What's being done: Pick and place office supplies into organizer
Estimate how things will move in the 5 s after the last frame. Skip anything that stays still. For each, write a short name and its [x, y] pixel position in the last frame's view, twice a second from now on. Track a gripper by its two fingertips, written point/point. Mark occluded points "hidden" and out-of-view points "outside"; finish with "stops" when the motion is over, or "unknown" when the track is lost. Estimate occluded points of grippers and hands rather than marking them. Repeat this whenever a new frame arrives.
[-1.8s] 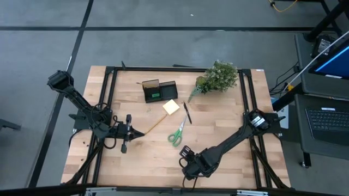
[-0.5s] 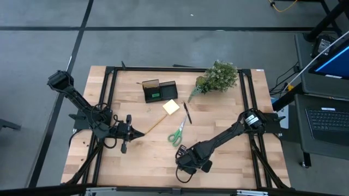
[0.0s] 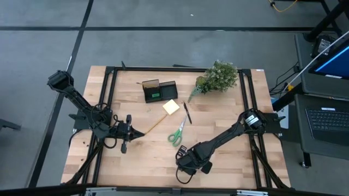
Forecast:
robot's left gripper: [144, 135]/[144, 135] [144, 135]/[144, 135] [144, 135]/[144, 136] [145, 136]/[145, 136] [145, 136]/[145, 136] [145, 132]/[145, 132] [144, 124]/[145, 125] stops
robot's right gripper: [193, 163]/[189, 161] [193, 163]/[190, 161] [188, 162]/[185, 159] [180, 153]/[178, 150] [166, 137]/[164, 134] [158, 116]/[157, 112] [153, 104]/[152, 101] [151, 94]/[151, 91] [151, 95]/[151, 92] [151, 100]/[151, 96] [152, 99]/[152, 96]

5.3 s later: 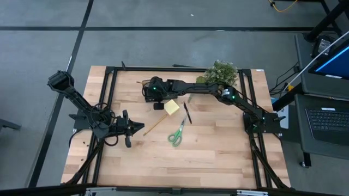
robot's left gripper: [144, 125]/[145, 126] [144, 125]/[145, 126] [144, 125]/[145, 126] [144, 125]/[145, 126] [144, 125]/[145, 126] [144, 124]/[145, 125] [144, 124]/[145, 126] [146, 120]/[146, 121] [149, 115]/[149, 116] [149, 113]/[151, 116] [148, 115]/[150, 119]
robot's right gripper: [151, 97]/[151, 94] [153, 95]/[153, 92] [153, 96]/[153, 92] [152, 96]/[152, 91] [159, 91]/[159, 91] [165, 99]/[165, 99] [173, 108]/[173, 108] [173, 105]/[173, 105] [176, 109]/[176, 109] stops

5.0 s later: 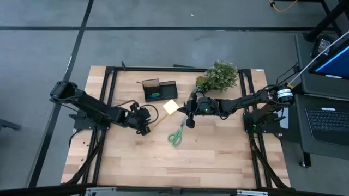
robot's left gripper: [148, 115]/[150, 119] [148, 115]/[151, 119] [148, 110]/[152, 113] [146, 108]/[149, 110] [150, 108]/[153, 111] [149, 108]/[152, 112] stops

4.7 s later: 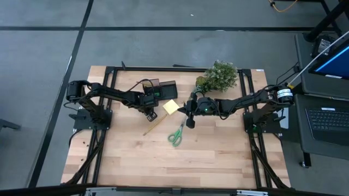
robot's left gripper: [149, 110]/[150, 111] [149, 110]/[150, 111] [151, 102]/[152, 103] [151, 94]/[152, 95] [150, 95]/[151, 96] [150, 96]/[151, 97] [150, 96]/[152, 99] [152, 97]/[152, 98] [154, 103]/[154, 103] [155, 108]/[155, 108] [152, 117]/[152, 117]

